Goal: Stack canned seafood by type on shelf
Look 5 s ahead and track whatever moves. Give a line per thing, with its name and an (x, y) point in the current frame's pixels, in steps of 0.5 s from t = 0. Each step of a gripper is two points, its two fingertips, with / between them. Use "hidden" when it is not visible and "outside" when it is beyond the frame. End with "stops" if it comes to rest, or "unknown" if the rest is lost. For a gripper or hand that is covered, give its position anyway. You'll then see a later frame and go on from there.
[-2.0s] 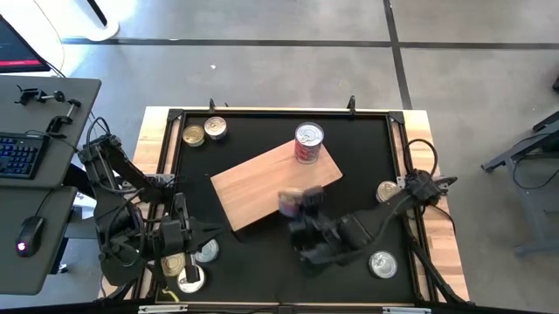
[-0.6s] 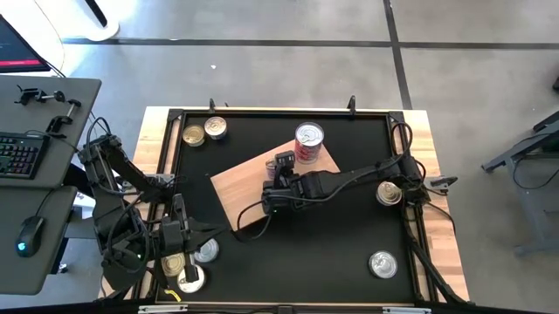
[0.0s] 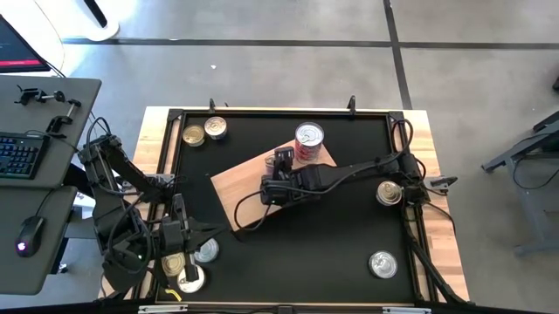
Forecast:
left gripper: (227, 227)/(227, 229) (226, 227)/(226, 229) (224, 227)/(224, 229) (222, 225)/(222, 228) (230, 219)/(230, 222) (233, 221)/(233, 223) (236, 220)/(236, 223) (239, 220)/(239, 223) (240, 221)/(240, 224) (261, 232)/(261, 235) (293, 249)/(293, 252)
right gripper: (268, 174)/(291, 163) (269, 175)/(292, 162) (271, 177)/(295, 160) (283, 181)/(300, 160) (298, 205)/(312, 183) (327, 248)/(333, 222) (356, 220)/(358, 191) (361, 212)/(362, 182) (350, 219)/(354, 189) (342, 234)/(347, 205) (335, 254)/(342, 227)

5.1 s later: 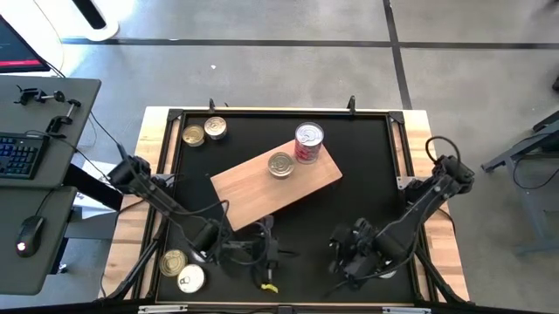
gold-lidded seafood can: hidden (351, 239) (350, 235) hidden hidden (309, 252) (281, 176) (276, 161) (275, 153) stops
left gripper: (300, 253)/(300, 256) (295, 259)/(295, 262) (287, 264)/(287, 266) (280, 265)/(280, 267) (258, 259)/(258, 261) (218, 244)/(218, 247) (216, 246)/(216, 249) (206, 257)/(206, 259) stops
right gripper: (334, 258)/(341, 232) (345, 250)/(352, 227) (344, 246)/(350, 222) (340, 246)/(346, 224) (329, 251)/(335, 228) (308, 264)/(314, 240) (281, 189)/(289, 167) (274, 174)/(285, 153) (273, 167)/(286, 148) stops

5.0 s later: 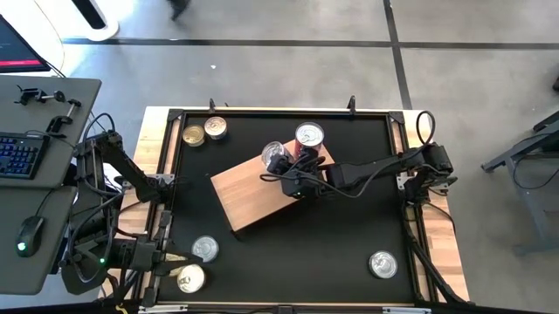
silver seafood can: (383, 264) (383, 264) (383, 264) (383, 264) (383, 264) (383, 264) (383, 264) (383, 264) (383, 264) (372, 263) (347, 261)
left gripper: (204, 258)/(204, 261) (204, 258)/(204, 260) (204, 257)/(204, 260) (204, 257)/(204, 259) (204, 256)/(204, 259) (212, 260)/(212, 262) (233, 267)/(233, 270) (254, 275)/(254, 278) (279, 280)/(279, 283) (297, 279)/(297, 283) (293, 275)/(294, 279)
right gripper: (273, 169)/(286, 151) (274, 170)/(288, 152) (275, 172)/(290, 152) (275, 175)/(290, 153) (276, 178)/(291, 153) (289, 192)/(303, 167) (320, 224)/(330, 198) (352, 256)/(356, 230) (373, 276)/(377, 250) (368, 276)/(375, 250) (345, 273)/(351, 249)

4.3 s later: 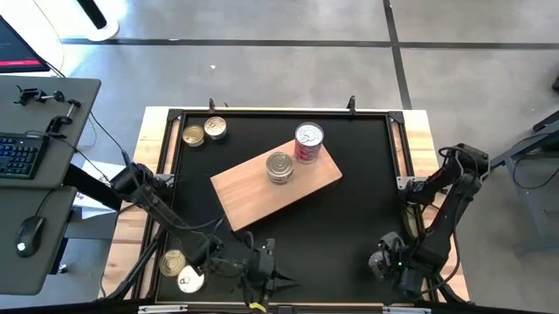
silver seafood can: (383, 264) (357, 262) (332, 259) (311, 257) (307, 255) (304, 254) (304, 254) (305, 255) (303, 260) stops
left gripper: (299, 281)/(299, 284) (295, 276)/(296, 280) (291, 272)/(293, 276) (289, 267)/(291, 273) (293, 259)/(296, 271) (297, 251)/(300, 270) (300, 247)/(304, 268) stops
right gripper: (377, 277)/(385, 251) (355, 274)/(361, 249) (332, 272)/(336, 247) (313, 269)/(316, 246) (310, 267)/(313, 244) (307, 266)/(310, 243) (307, 266)/(310, 243) (306, 267)/(309, 244) (304, 271)/(306, 249) stops

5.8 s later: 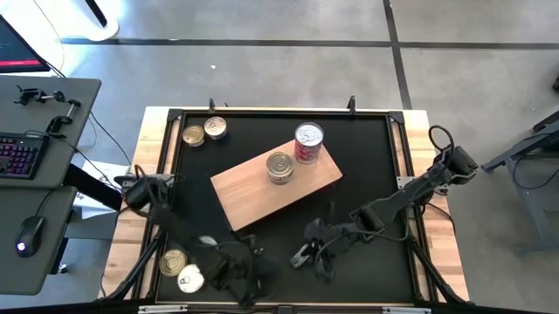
silver seafood can: (303, 256) (308, 254) hidden (277, 252) (266, 217) (256, 192) (252, 188) stops
left gripper: (273, 263)/(279, 278) (259, 280)/(259, 283) (263, 273)/(263, 276) (236, 260)/(236, 262) (215, 248)/(215, 251) (209, 247)/(209, 249) (207, 249)/(207, 252) (208, 252)/(208, 256) (210, 255)/(209, 260) (212, 258)/(211, 265) (208, 267)/(209, 277)
right gripper: (299, 266)/(302, 246) (302, 263)/(305, 245) (302, 259)/(305, 241) (286, 263)/(289, 242) (262, 229)/(273, 209) (251, 204)/(265, 184) (247, 200)/(262, 180) (252, 202)/(266, 181) (258, 205)/(273, 183) (265, 209)/(279, 185) (282, 239)/(292, 215)

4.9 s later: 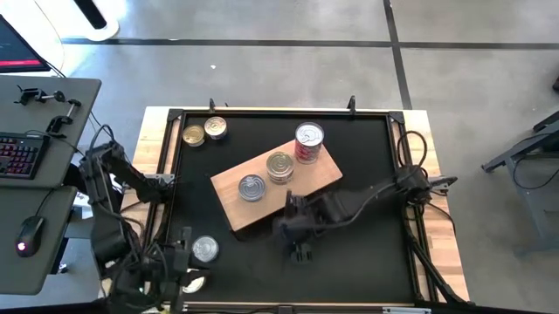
pale gold pull-tab can: (190, 278) hidden hidden hidden (192, 278) (199, 278) (243, 275) (291, 266) (304, 261) stops
left gripper: (209, 269)/(207, 276) (207, 262)/(218, 284) (207, 271)/(230, 299) (191, 264)/(208, 286) (189, 264)/(203, 287) (195, 264)/(203, 290) (243, 262)/(241, 288) (294, 254)/(288, 278) (306, 249)/(301, 273) stops
right gripper: (275, 234)/(286, 210) (307, 262)/(312, 233) (347, 248)/(347, 218) (354, 243)/(354, 214) (351, 244)/(351, 215) (349, 243)/(349, 215) (344, 244)/(345, 217) (342, 244)/(343, 217) (339, 249)/(340, 221) (327, 261)/(327, 234) (318, 270)/(318, 242)

